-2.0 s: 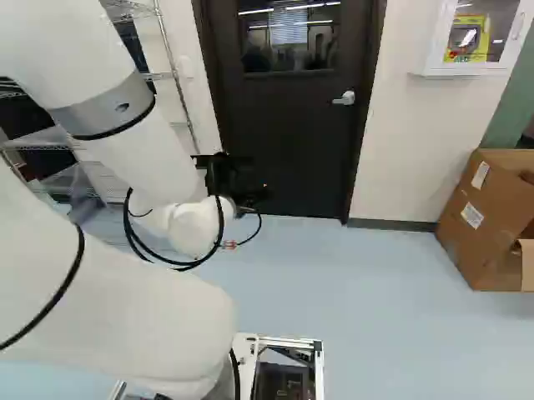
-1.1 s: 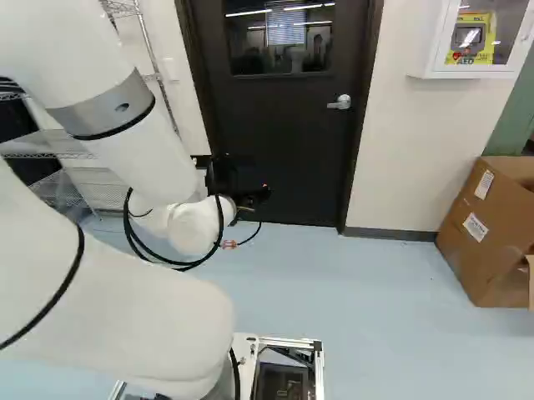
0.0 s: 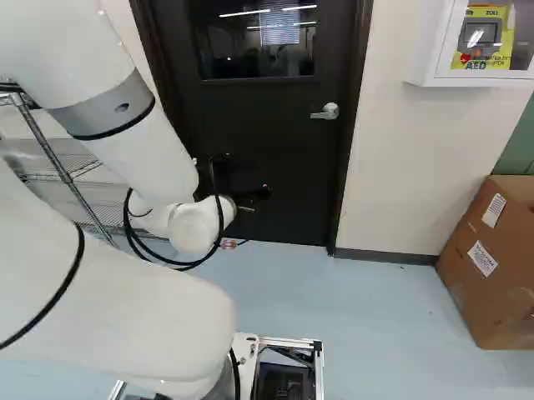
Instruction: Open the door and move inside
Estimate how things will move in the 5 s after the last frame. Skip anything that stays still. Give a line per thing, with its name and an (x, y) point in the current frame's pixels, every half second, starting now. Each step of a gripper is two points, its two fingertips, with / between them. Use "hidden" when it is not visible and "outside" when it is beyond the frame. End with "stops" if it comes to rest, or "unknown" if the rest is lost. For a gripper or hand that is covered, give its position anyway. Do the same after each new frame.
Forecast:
dark door with window and silver lever handle: (261, 115) (253, 118) (244, 122) (240, 123) (236, 125) stops
black robot gripper: (264, 189)/(270, 193) (264, 189)/(270, 193) (264, 189)/(270, 193) (264, 189)/(270, 192) (264, 189)/(270, 192) (266, 186)/(271, 189) (273, 175)/(278, 178) (279, 164)/(284, 167) (281, 152)/(286, 155) (282, 140)/(287, 143) (283, 126)/(288, 129)

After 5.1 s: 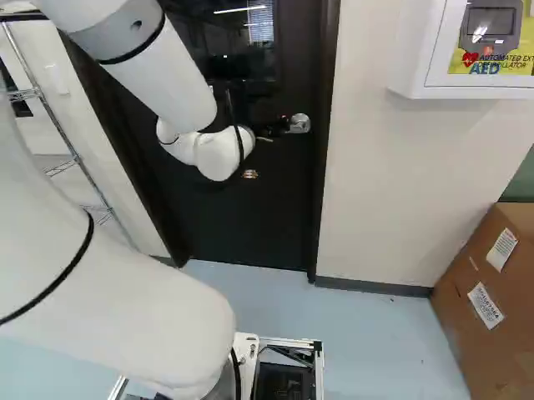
black robot gripper: (284, 123)/(289, 126) (282, 112)/(287, 115) (278, 111)/(283, 114) (278, 120)/(283, 123) (278, 129)/(283, 132) (278, 138)/(283, 141) (278, 147)/(283, 150) (279, 152)/(284, 156) (272, 148)/(277, 151) (270, 140)/(275, 143) (269, 131)/(274, 134)

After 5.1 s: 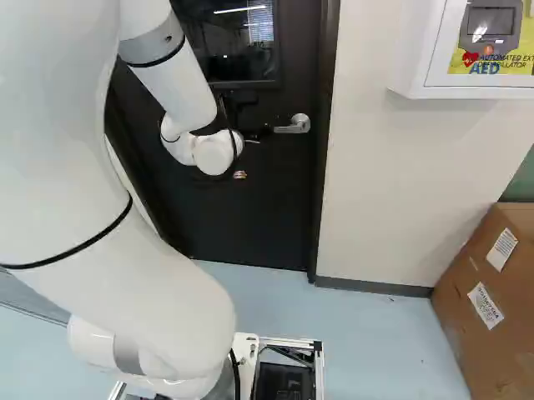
black robot gripper: (269, 129)/(274, 132) (274, 124)/(279, 127) (279, 119)/(284, 123) (285, 114)/(290, 118) (285, 121)/(290, 125) (285, 129)/(290, 132) (285, 138)/(290, 142) (286, 147)/(291, 150) (288, 153)/(292, 157) (289, 153)/(294, 156) (291, 151)/(296, 154)

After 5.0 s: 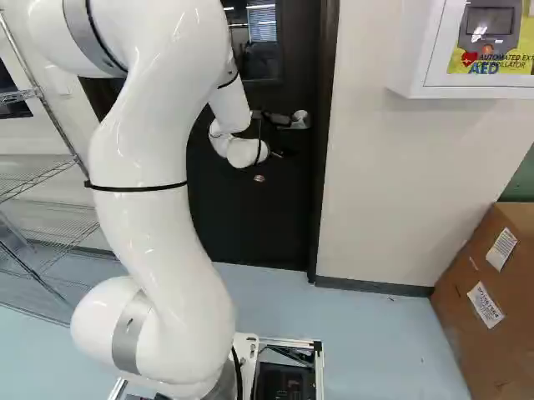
black robot gripper: (291, 151)/(296, 154) (289, 146)/(294, 150) (287, 142)/(292, 145) (281, 139)/(286, 143) (272, 138)/(277, 142) (265, 137)/(270, 140) (262, 138)/(267, 142) (262, 140)/(267, 144) (261, 143)/(266, 147) (259, 146)/(264, 150) (255, 150)/(260, 153)

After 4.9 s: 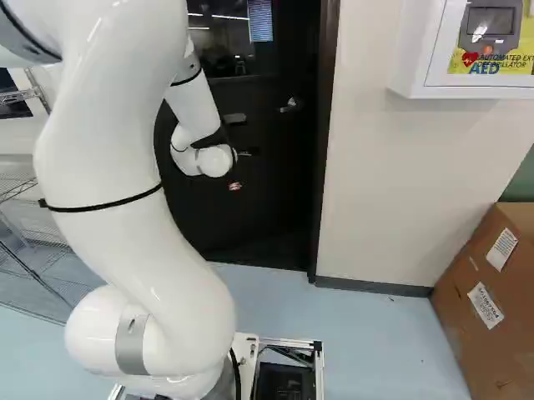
dark door with window and silver lever handle: (227, 117) (227, 117) (227, 117) (227, 117) (227, 119) (227, 123) (226, 127) (227, 132) (227, 133) stops

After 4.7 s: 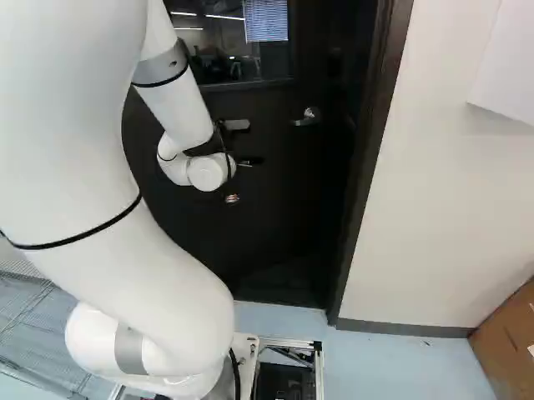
dark door with window and silver lever handle: (227, 136) (227, 136) (227, 136) (227, 136) (220, 134) (213, 131) (204, 130) (197, 128) (188, 126) (178, 125) (170, 124)
black robot gripper: (259, 158)/(264, 162) (261, 157)/(266, 161) (263, 157)/(268, 160) (265, 156)/(270, 159) (259, 153)/(264, 156) (252, 150)/(257, 153) (246, 147)/(251, 150) (237, 145)/(242, 148) (229, 142)/(234, 146) (220, 140)/(225, 144) (214, 139)/(219, 143)

